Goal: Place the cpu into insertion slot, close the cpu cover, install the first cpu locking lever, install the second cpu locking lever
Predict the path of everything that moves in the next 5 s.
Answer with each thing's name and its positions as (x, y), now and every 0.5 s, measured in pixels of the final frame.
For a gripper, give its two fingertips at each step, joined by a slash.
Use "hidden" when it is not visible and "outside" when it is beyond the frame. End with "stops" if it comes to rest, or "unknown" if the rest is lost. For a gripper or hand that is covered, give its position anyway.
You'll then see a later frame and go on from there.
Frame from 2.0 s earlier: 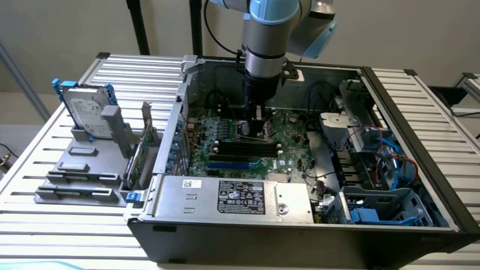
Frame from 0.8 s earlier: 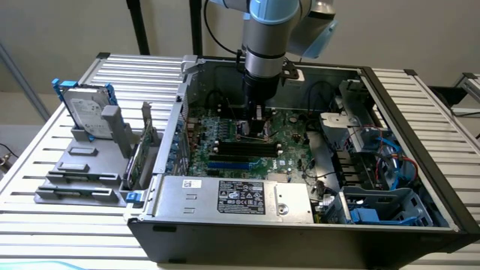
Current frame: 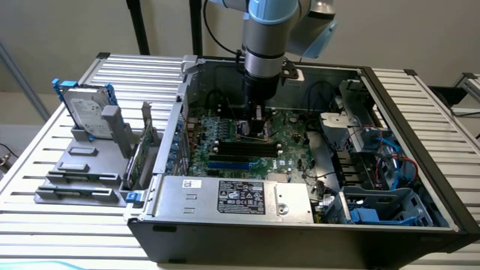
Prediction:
gripper: (252, 137)/(252, 125) (252, 137)/(251, 125) (252, 138)/(251, 125) (252, 138)/(251, 126) (252, 138)/(251, 126) (252, 138)/(251, 126) (252, 139)/(251, 124) (253, 135)/(251, 121) (251, 132)/(250, 119) (241, 129)/(241, 122) (236, 125)/(236, 124)

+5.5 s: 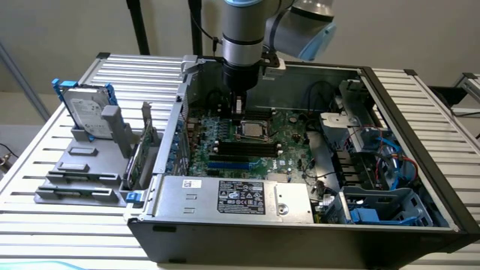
gripper: (236, 125)/(236, 124) (236, 125)/(236, 124) (236, 125)/(236, 124) (237, 124)/(237, 124) (244, 123)/(244, 123) (254, 121)/(254, 120) (264, 118)/(264, 118) (274, 116)/(274, 116) (284, 115)/(284, 115) (294, 115)/(294, 114) (295, 117)/(295, 117)

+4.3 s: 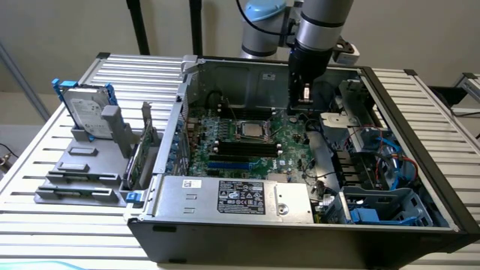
metal CPU socket cover: (271, 124) (271, 124) (271, 124) (271, 124) (271, 124) (267, 123) (259, 126) (253, 128) stops
gripper: (290, 115)/(290, 114) (296, 116)/(296, 116) (294, 119)/(294, 119) (292, 121)/(291, 121) (285, 120)/(285, 120) (279, 120)/(279, 120) (273, 119)/(273, 119) (268, 119)/(268, 119) (262, 120)/(262, 119) (254, 121)/(254, 121) (245, 123)/(245, 123)

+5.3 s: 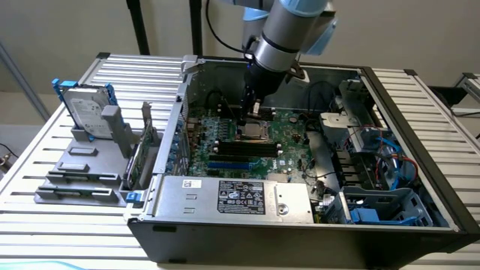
gripper: (241, 125)/(241, 124) (238, 127)/(238, 127) (238, 129)/(238, 129) (238, 131)/(238, 131) (238, 132)/(238, 132) (238, 130)/(238, 130) (237, 129)/(237, 128) (232, 129)/(232, 129) (228, 130)/(228, 129) stops

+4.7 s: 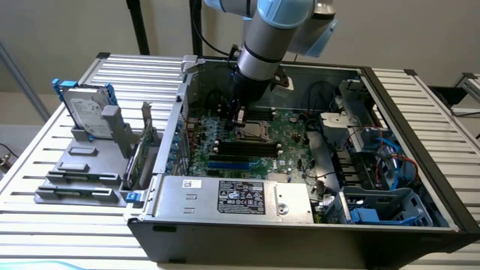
gripper: (228, 130)/(228, 129) (228, 130)/(228, 129) (226, 129)/(226, 129) (224, 127)/(224, 126) (223, 123)/(223, 123) (223, 121)/(223, 121) (222, 119)/(222, 119) (222, 119)/(222, 119) stops

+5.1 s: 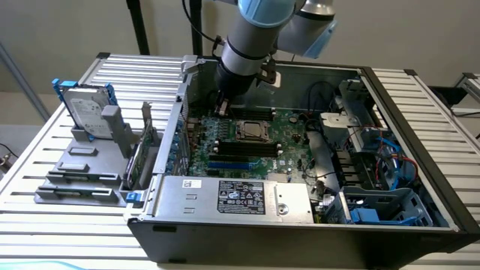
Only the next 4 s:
gripper: (218, 117)/(218, 116) (215, 116)/(215, 116) (215, 115)/(215, 115) (216, 114)/(216, 114) (217, 112)/(217, 112) (218, 111)/(218, 110) (219, 109)/(219, 109) (220, 107)/(220, 107) (221, 105)/(221, 105)

